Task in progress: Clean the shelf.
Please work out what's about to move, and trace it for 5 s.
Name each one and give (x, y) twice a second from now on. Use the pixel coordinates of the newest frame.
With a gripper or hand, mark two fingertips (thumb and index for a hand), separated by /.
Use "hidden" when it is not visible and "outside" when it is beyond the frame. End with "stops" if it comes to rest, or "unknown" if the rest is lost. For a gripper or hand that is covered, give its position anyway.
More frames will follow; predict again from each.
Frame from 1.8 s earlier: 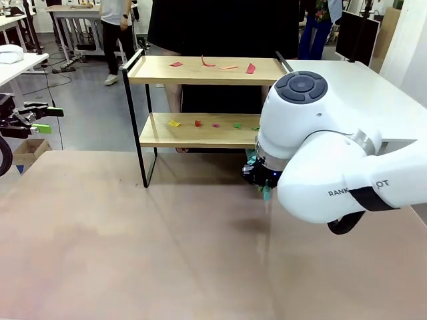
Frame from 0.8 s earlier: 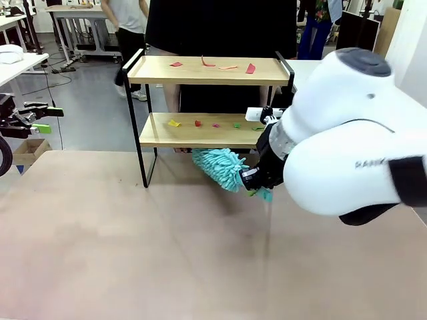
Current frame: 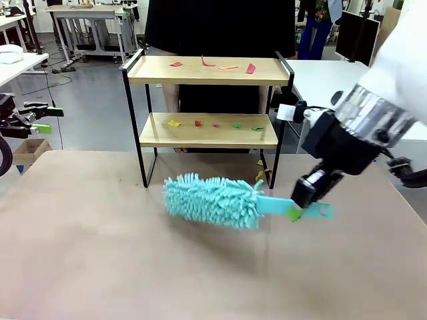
turquoise microfiber duster: (239, 203) (287, 210) (311, 216) (318, 219) (319, 220) (319, 220) (319, 220) (319, 220) (319, 220) (313, 214) (267, 180)
hand on the left: (185, 149)/(181, 153) (185, 149)/(181, 153) (185, 149)/(181, 153) (185, 149)/(181, 153) (185, 149)/(182, 153) (199, 119)/(193, 122) (204, 107)/(200, 115) (205, 106)/(201, 116) (205, 107)/(201, 116) (205, 107)/(201, 116) (207, 104)/(203, 111)
robot's right gripper: (288, 212)/(285, 213) (348, 218)/(345, 220) (399, 219)/(397, 222) (397, 219)/(396, 223) (397, 219)/(396, 223) (397, 219)/(396, 223) (397, 219)/(396, 223) (397, 219)/(396, 223) (397, 219)/(396, 223) (394, 217)/(393, 221) (346, 188)/(343, 190)

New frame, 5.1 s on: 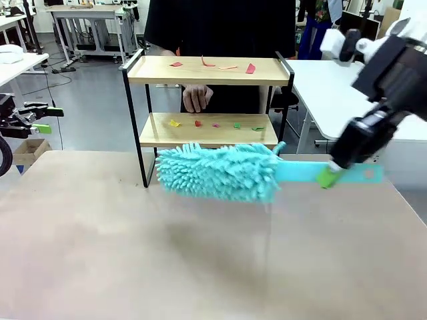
turquoise microfiber duster: (257, 173) (222, 138) (216, 135) (199, 137) (178, 126) (170, 121) (165, 117) (159, 114) (159, 118) (162, 125) (163, 128)
hand on the left: (207, 103)/(204, 109) (182, 132)/(178, 141) (184, 142)/(180, 148) (184, 144)/(180, 149) (184, 144)/(180, 149) outside outside outside outside outside outside
robot's right gripper: (330, 184)/(326, 185) (264, 166)/(259, 166) (256, 164)/(250, 164) (239, 168)/(233, 167) (208, 156)/(203, 154) (185, 154)/(179, 152) (171, 144)/(165, 142) (158, 138)/(152, 137) (157, 144)/(152, 143) (161, 154)/(155, 153) (162, 157)/(157, 156)

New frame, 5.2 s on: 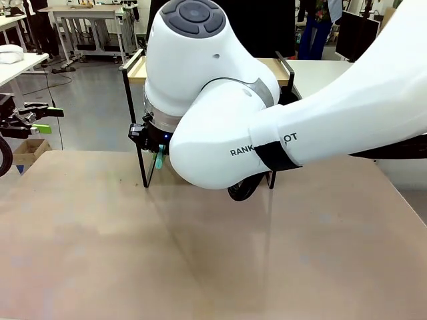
turquoise microfiber duster: (163, 129) (176, 127) (189, 123) (225, 123) (264, 126) (275, 124) (270, 124) (250, 127) (232, 133) (218, 153) (284, 209)
robot's right gripper: (162, 157)/(157, 156) (177, 156)/(172, 154) (195, 153)/(190, 151) (229, 149)/(224, 148) (281, 159)/(275, 158) (284, 158)/(279, 157) (281, 153)/(275, 152) (282, 142)/(276, 141) (267, 154)/(261, 154) (273, 170)/(269, 171) (350, 213)/(347, 215)

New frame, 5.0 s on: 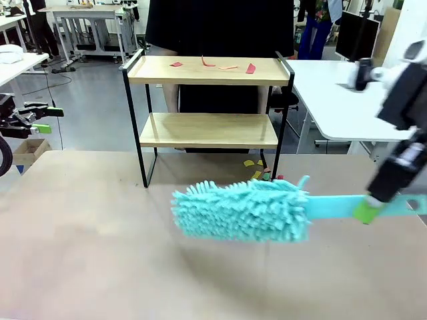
turquoise microfiber duster: (284, 209) (332, 223) (331, 224) (331, 224) (331, 224) (331, 224) (331, 224) (331, 224) (331, 224) (331, 224) (284, 176)
hand on the left: (184, 145)/(181, 150) (185, 145)/(182, 150) (185, 145)/(182, 150) (185, 145)/(182, 150) (185, 145)/(183, 150) (185, 145)/(183, 150) (184, 145)/(181, 150) (178, 145)/(174, 150) (175, 146)/(172, 151) (182, 146)/(179, 151) (184, 146)/(181, 151)
hand on the right: (249, 148)/(252, 153) (249, 148)/(252, 153) (249, 148)/(252, 153) (249, 148)/(252, 153) (231, 97)/(237, 103) (220, 23)/(221, 35) (215, 44)/(216, 55) (214, 49)/(215, 59) (213, 49)/(215, 59) (213, 49)/(215, 59) (219, 28)/(219, 40)
robot's right gripper: (350, 213)/(347, 215) (426, 226)/(424, 229) (426, 228)/(424, 230) (426, 228)/(424, 230) (426, 228)/(424, 230) (426, 228)/(424, 230) (426, 228)/(424, 230) (426, 228)/(424, 230) (426, 228)/(424, 230) (425, 228)/(423, 230) (376, 185)/(374, 185)

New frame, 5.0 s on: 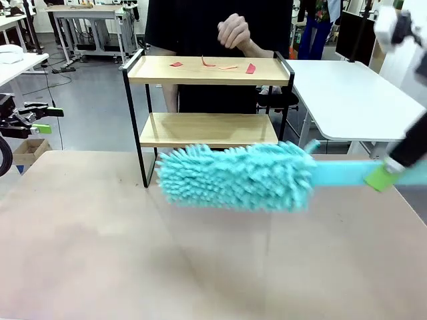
turquoise microfiber duster: (284, 176) (190, 80) (139, 25) (135, 23) (143, 27) (149, 30) (147, 36) (136, 45) (134, 51) (138, 53) (140, 56)
hand on the right: (219, 28)/(219, 40) (245, 111)/(250, 119) (249, 148)/(252, 153) stops
robot's right gripper: (376, 185)/(374, 185) (269, 100)/(264, 97) (179, 45)/(170, 40) (170, 39)/(161, 34) (157, 40)/(149, 35) (158, 37)/(150, 33) (151, 43)/(144, 40) (132, 53)/(125, 50) (129, 61)/(122, 59) (134, 62)/(128, 60) (136, 68)/(130, 65)

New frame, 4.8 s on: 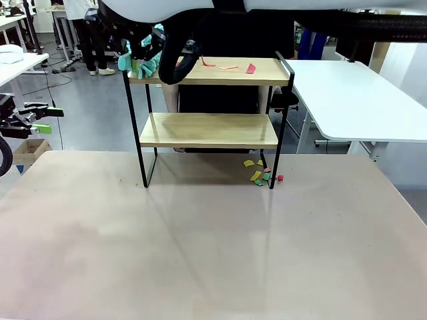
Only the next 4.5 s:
turquoise microfiber duster: (140, 56) (140, 56) (170, 54) (205, 55) (244, 59) (273, 54) (291, 47) (295, 44) (294, 35) (274, 1)
flat red paper scrap: (176, 64) (176, 64) hidden hidden hidden hidden (281, 71) stops
curled red paper strip: (207, 63) (207, 63) (208, 63) (223, 63) (259, 64) hidden hidden hidden (283, 65) (280, 66)
orange paper strip: (228, 67) (228, 67) hidden hidden (258, 69) (270, 97) (270, 124) stops
pinkish-red paper scrap: (250, 69) (250, 69) (250, 69) (250, 69) (263, 69) (276, 126) (279, 184) (282, 186) (285, 189) (285, 189)
robot's right gripper: (136, 67)/(130, 65) (136, 68)/(130, 65) (160, 60)/(154, 58) (202, 62)/(196, 60) (245, 70)/(239, 69) (295, 73)/(288, 73) (305, 64)/(298, 65) (304, 67)/(297, 67) (314, 44)/(306, 45) outside

